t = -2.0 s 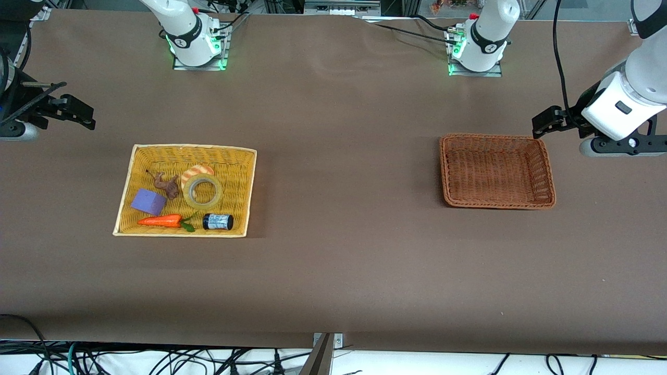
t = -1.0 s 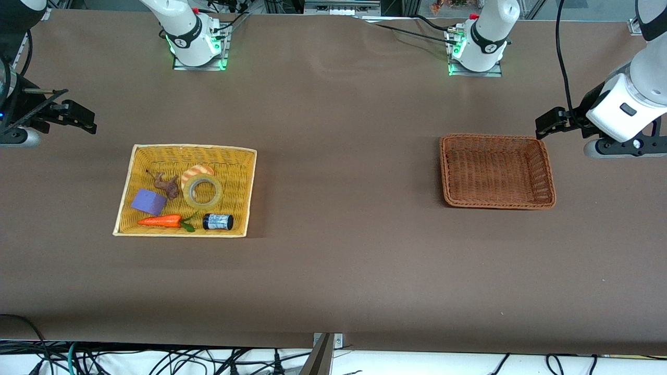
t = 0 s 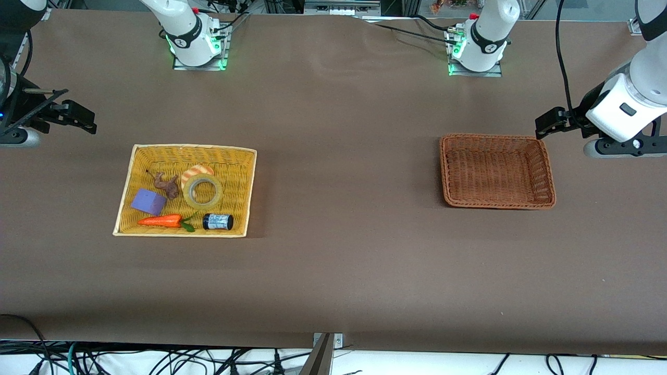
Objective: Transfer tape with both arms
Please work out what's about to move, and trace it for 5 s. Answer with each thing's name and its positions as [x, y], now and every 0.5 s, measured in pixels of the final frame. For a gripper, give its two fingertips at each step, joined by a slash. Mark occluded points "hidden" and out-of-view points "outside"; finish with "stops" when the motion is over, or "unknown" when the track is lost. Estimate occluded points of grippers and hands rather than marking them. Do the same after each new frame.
yellowish tape roll: [203, 192] [203, 192] [203, 192] [203, 192] [203, 192] [203, 192] [203, 192] [203, 192] [202, 194] [219, 192] [266, 185]
robot's left gripper: [539, 134]/[580, 133] [538, 134]/[580, 133] [538, 134]/[580, 133] [539, 134]/[581, 132] [553, 140]/[594, 137] stops
robot's right gripper: [50, 129]/[93, 130] [50, 129]/[93, 130] [50, 130]/[93, 130] [81, 155]/[119, 155] [140, 187]/[171, 186] [163, 191]/[193, 189] [171, 195]/[200, 193] [178, 196]/[198, 193] [183, 197]/[190, 196] [182, 195]/[190, 195] [247, 180]/[255, 180]

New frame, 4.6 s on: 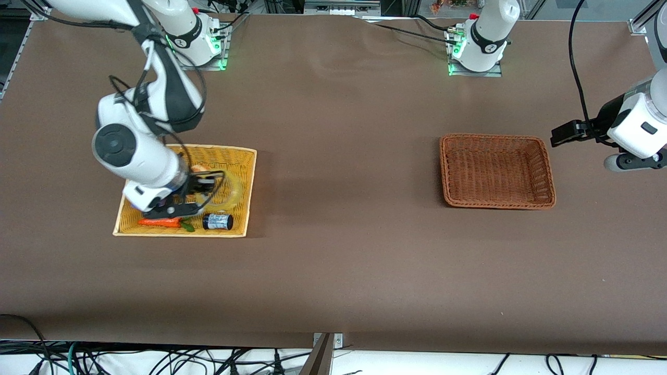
yellowish tape roll: [223, 191] [279, 183] [334, 176] [338, 176] stops
robot's left gripper: [553, 142]/[593, 138] [553, 142]/[593, 138] [553, 142]/[594, 138] [552, 142]/[593, 138] [549, 141]/[589, 138] [532, 138]/[573, 137] [506, 138]/[544, 138] [445, 158]/[477, 159] [383, 164]/[411, 163] [348, 162]/[373, 159] [338, 171]/[362, 167]
robot's right gripper: [196, 194]/[203, 193] [259, 178]/[267, 178] [315, 175]/[322, 176] [327, 174]/[334, 174] [325, 176]/[335, 176] [298, 183]/[328, 183] [187, 202]/[221, 200] [109, 199]/[144, 201] [58, 171]/[99, 171] [29, 155]/[75, 151] [39, 130]/[85, 126]

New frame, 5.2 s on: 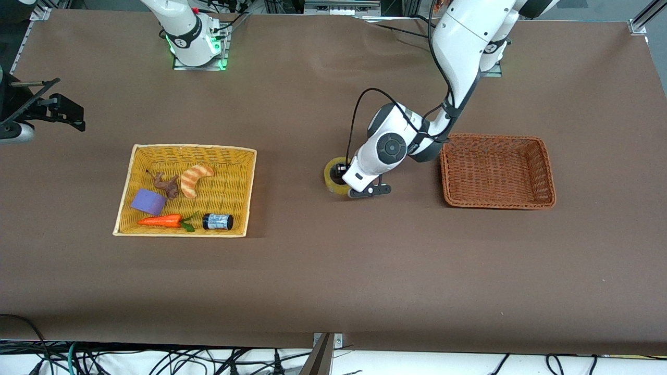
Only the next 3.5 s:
yellowish tape roll: [341, 175] [342, 177] [414, 171] [469, 169] [486, 174] stops
robot's left gripper: [341, 172]/[360, 170] [352, 175]/[358, 175] [416, 171]/[422, 172] [489, 173]/[496, 176] [497, 179]/[503, 182] [491, 173]/[513, 184] [521, 155]/[553, 169] [536, 114]/[577, 127]
robot's right gripper: [35, 131]/[82, 127] [40, 130]/[85, 130] [43, 135]/[86, 135] [47, 136]/[90, 136] stops

